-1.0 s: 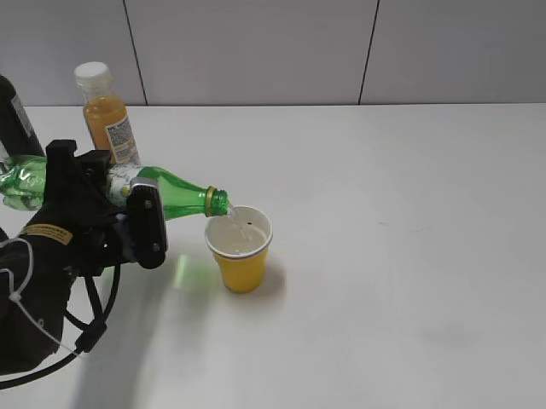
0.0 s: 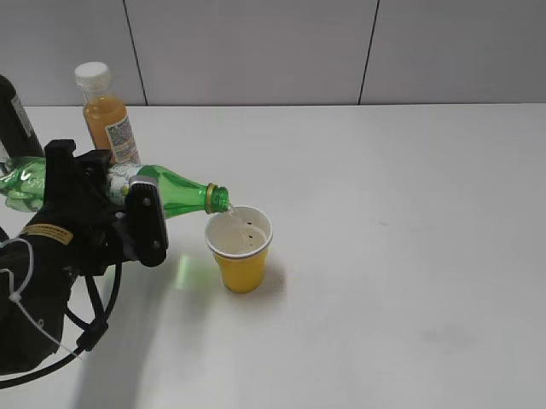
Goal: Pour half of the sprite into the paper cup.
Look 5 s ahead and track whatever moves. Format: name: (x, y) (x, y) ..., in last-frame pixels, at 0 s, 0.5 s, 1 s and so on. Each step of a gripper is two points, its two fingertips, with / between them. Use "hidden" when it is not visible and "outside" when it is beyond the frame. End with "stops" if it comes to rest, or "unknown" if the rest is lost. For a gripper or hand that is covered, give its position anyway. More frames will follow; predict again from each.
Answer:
green sprite bottle: (106, 188) (121, 173) (106, 138) (111, 110) (139, 101) (170, 117) (180, 133) (181, 134) stops
robot's left gripper: (101, 158)/(110, 193) (117, 156)/(143, 187) (99, 128)/(139, 149) (113, 116)/(149, 127) (151, 94)/(182, 107) (180, 113)/(208, 124) (188, 134)/(215, 145) (183, 127)/(221, 143) (166, 126)/(209, 144) (137, 132)/(183, 153) (80, 131)/(132, 150)

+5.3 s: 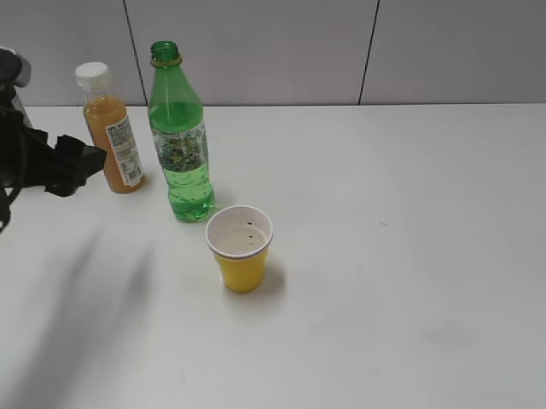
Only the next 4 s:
robot's left gripper: (47, 138)/(98, 155) outside/(30, 136) outside outside outside outside stops

